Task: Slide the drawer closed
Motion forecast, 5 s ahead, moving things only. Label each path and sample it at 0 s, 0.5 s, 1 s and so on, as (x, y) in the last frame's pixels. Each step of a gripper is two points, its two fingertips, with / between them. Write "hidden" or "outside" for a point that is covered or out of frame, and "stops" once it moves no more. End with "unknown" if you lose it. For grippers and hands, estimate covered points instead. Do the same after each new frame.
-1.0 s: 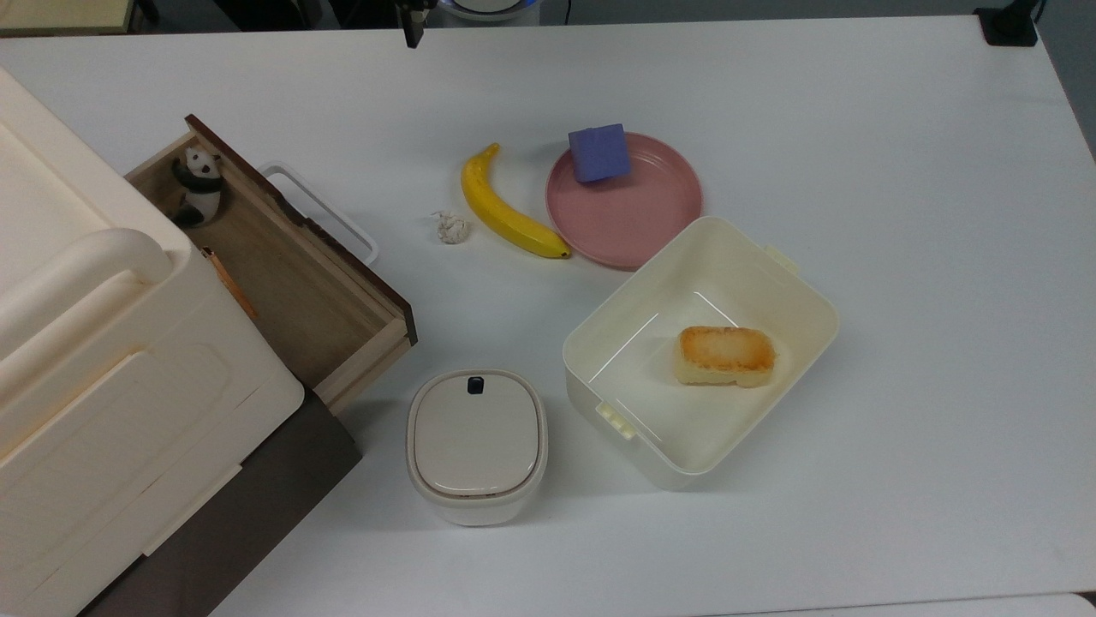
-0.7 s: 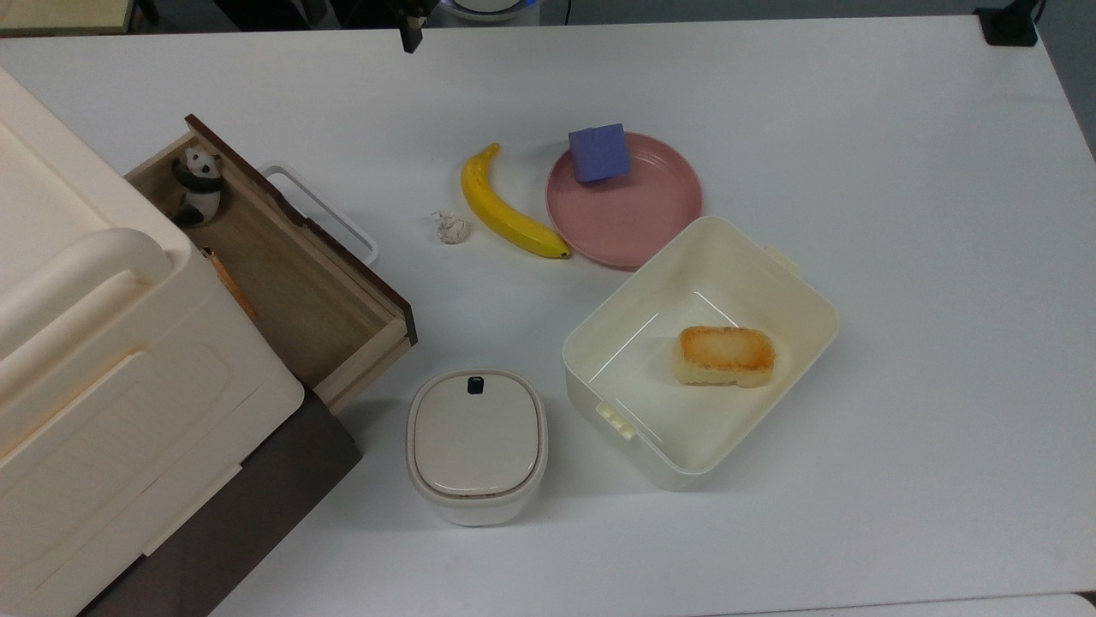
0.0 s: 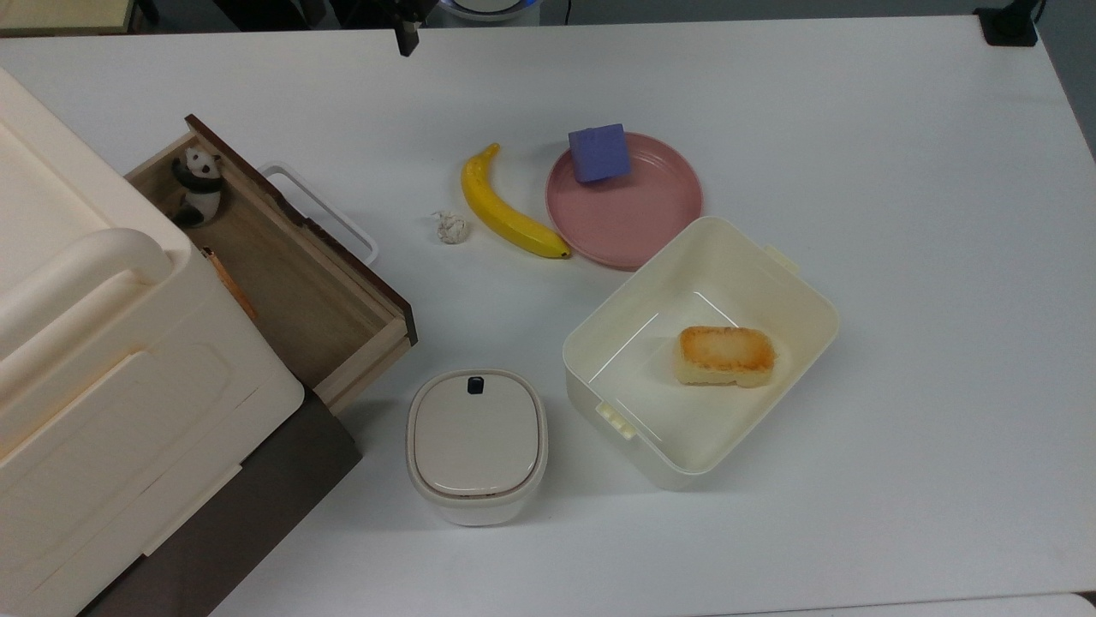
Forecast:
wooden drawer with white handle: (250, 279) (250, 279) (250, 279) (250, 279) (250, 279) (246, 282) (236, 290) (177, 333) (152, 350) stops
gripper: (320, 29)/(403, 54) (319, 29)/(402, 54) (328, 36)/(407, 59) (318, 17)/(388, 44) (349, 67)/(360, 72) (353, 184)/(353, 184) (330, 225)/(330, 226) (261, 267)/(262, 267) (226, 277)/(226, 277) (223, 260)/(223, 261) (273, 127)/(274, 128)

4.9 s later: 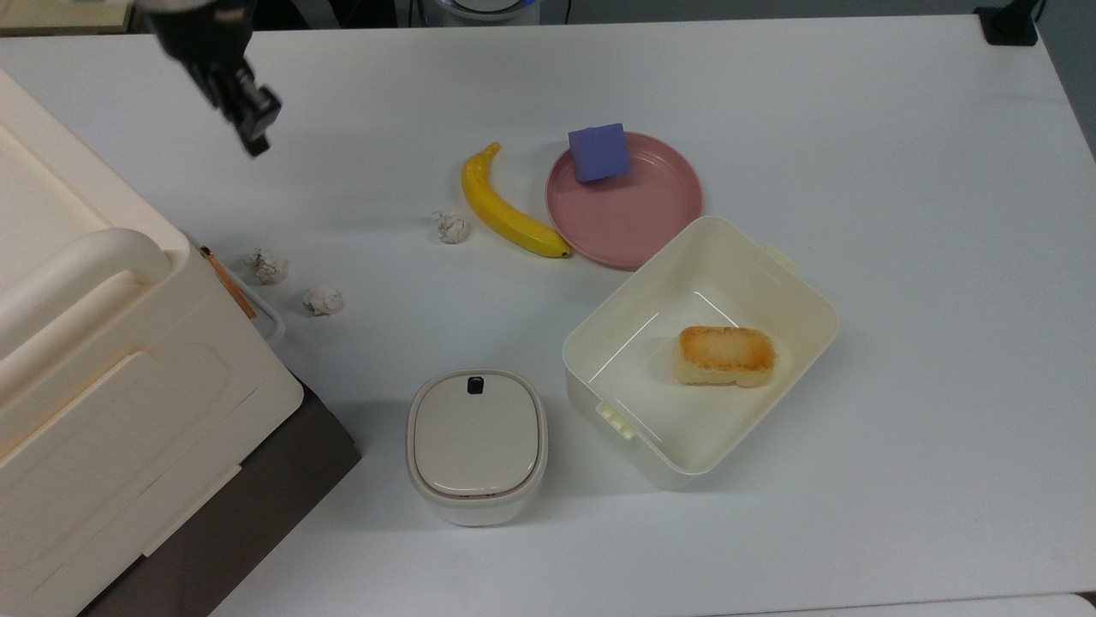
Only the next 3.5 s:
gripper: (259, 158)/(259, 159) (334, 48)/(339, 50) (342, 45)/(416, 67) (321, 40)/(412, 51) (332, 43)/(425, 55) (331, 45)/(425, 53) (318, 28)/(415, 35) (319, 21)/(417, 27)

